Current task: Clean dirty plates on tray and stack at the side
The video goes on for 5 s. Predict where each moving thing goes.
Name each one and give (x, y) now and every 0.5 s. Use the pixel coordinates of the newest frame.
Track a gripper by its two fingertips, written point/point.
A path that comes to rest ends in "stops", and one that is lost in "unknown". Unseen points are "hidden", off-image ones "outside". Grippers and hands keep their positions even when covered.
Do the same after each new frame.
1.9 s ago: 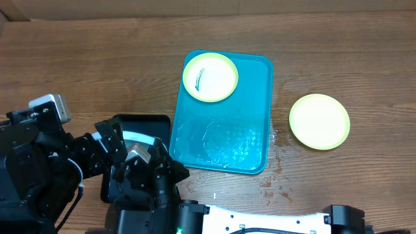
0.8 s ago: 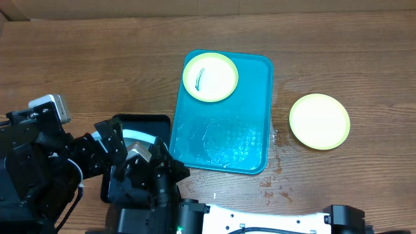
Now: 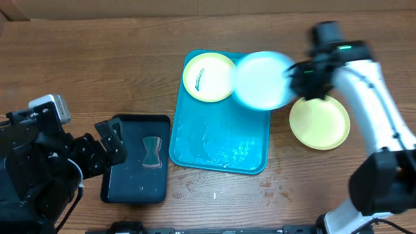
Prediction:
yellow plate with blue smear: (211, 77) (211, 77) (211, 77) (211, 81) (216, 102) (220, 121) (222, 131) stops
light blue plate: (265, 81) (285, 95) (304, 109) (320, 121) stops
green sponge: (152, 152) (152, 152) (152, 152) (152, 152) (152, 152) (152, 152) (152, 152) (152, 152) (152, 149) (150, 141) (154, 144)
robot's left gripper: (75, 138)/(119, 122) (75, 138)/(119, 122) (75, 138)/(119, 122) (75, 138)/(119, 122) (75, 138)/(119, 123) (75, 138)/(119, 123) (87, 146)/(128, 131) (130, 160)/(151, 151) (155, 157)/(155, 157) (149, 142)/(150, 142) (158, 146)/(158, 146)
robot's right gripper: (296, 93)/(297, 93) (339, 135)/(344, 140) (291, 101)/(303, 106) (225, 76)/(247, 74) (236, 97)/(236, 97) (254, 122)/(254, 122) (249, 127)/(255, 129) (254, 120)/(265, 121) (254, 122)/(267, 123) stops

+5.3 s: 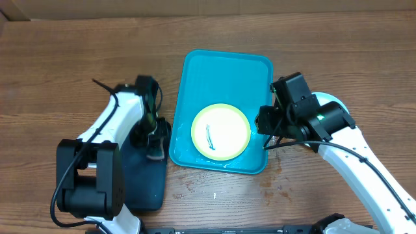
green sponge: (156, 146) (177, 101) (193, 122) (205, 136) (207, 129) (227, 141) (206, 129) (212, 115) (223, 114) (191, 112) (129, 114)
robot's left gripper: (156, 146)/(156, 146) (181, 101)/(181, 101) (218, 127)/(218, 127) (194, 139)/(194, 139) (215, 128)/(215, 128) (228, 147)/(228, 147) (192, 125)/(192, 125) (208, 113)/(208, 113) (236, 118)/(236, 118) (194, 104)/(195, 104) (114, 129)/(115, 129)
robot's right gripper: (256, 122)/(270, 123) (247, 130)/(260, 132) (248, 135)/(248, 135) stops

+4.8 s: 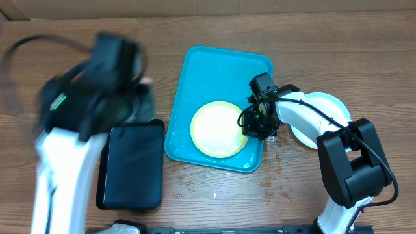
yellow plate with blue smear: (220, 129) (218, 134) (218, 136) (203, 133) (167, 132) (137, 140) (129, 135) (131, 125) (135, 118) stops
green sponge: (142, 101) (110, 133) (145, 149) (149, 159) (149, 158) hidden hidden hidden hidden hidden hidden
robot's left gripper: (137, 110)/(137, 110) (108, 139)/(108, 139) (143, 155)/(144, 155) (119, 139)/(147, 131) (71, 140)/(117, 123) (61, 154)/(108, 138) stops
robot's right gripper: (247, 135)/(248, 135) (246, 137)/(246, 137) (246, 138)/(247, 138) (243, 129)/(243, 129) (186, 128)/(187, 128) (162, 132)/(163, 132) (158, 122)/(159, 122) (160, 117)/(160, 117) (166, 114)/(166, 114) (167, 114)/(167, 114) (172, 109)/(172, 109)

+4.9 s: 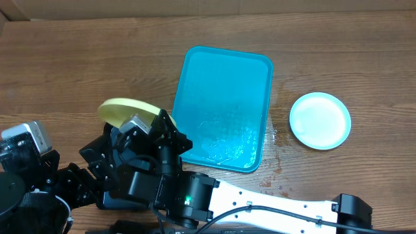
yellow plate with blue smear: (137, 117) (138, 119) (212, 119) (286, 120) (329, 120) (323, 120) stops
robot's left gripper: (61, 155)/(108, 138) (61, 155)/(108, 138) (61, 155)/(108, 138) (61, 155)/(108, 138) (61, 154)/(108, 138) (61, 154)/(108, 138) (61, 154)/(108, 138) (89, 151)/(133, 140) (147, 147)/(167, 143) (159, 142)/(168, 140) (163, 142)/(163, 142)
robot's right gripper: (168, 112)/(168, 112) (173, 113)/(173, 112) (223, 70)/(223, 70) (357, 104)/(357, 104) (338, 135)/(347, 146) (264, 99)/(273, 99) (229, 112)/(242, 112) (289, 108)/(300, 115) (291, 110)/(303, 116) stops

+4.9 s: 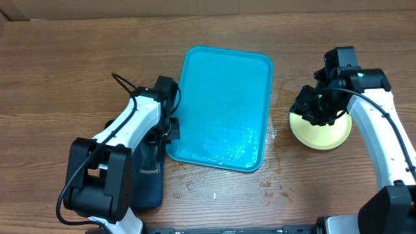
green sponge: (149, 158) (150, 140) (149, 126) stops
black water tray: (131, 164) (134, 145) (132, 130) (131, 125) stops
robot's left gripper: (164, 143)/(164, 143) (163, 122)/(163, 122) (164, 104)/(164, 104) (155, 104)/(171, 104) (146, 82)/(180, 80) (164, 101)/(193, 103) (95, 133)/(143, 128) (82, 149)/(131, 143) stops
robot's right gripper: (291, 111)/(302, 116) (291, 111)/(302, 116) (291, 111)/(302, 116) (292, 111)/(303, 116) (292, 110)/(304, 116) (290, 108)/(303, 114) (270, 101)/(280, 101) (258, 110)/(288, 103) (256, 110)/(286, 103) (256, 110)/(286, 103) (272, 138)/(304, 129)

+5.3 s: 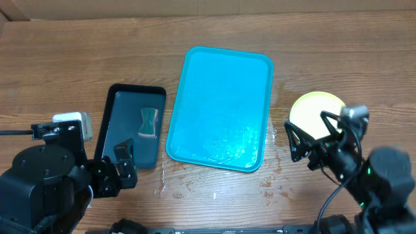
robot's left gripper: (82, 149)/(131, 143) (82, 149)/(131, 144) (82, 149)/(131, 144) (82, 149)/(131, 144) (77, 94)/(125, 85) (95, 114)/(136, 113) (109, 133)/(144, 132) (116, 139)/(149, 136) stops
robot's right gripper: (288, 123)/(321, 113) (286, 139)/(316, 128) (281, 141)/(310, 130) stops

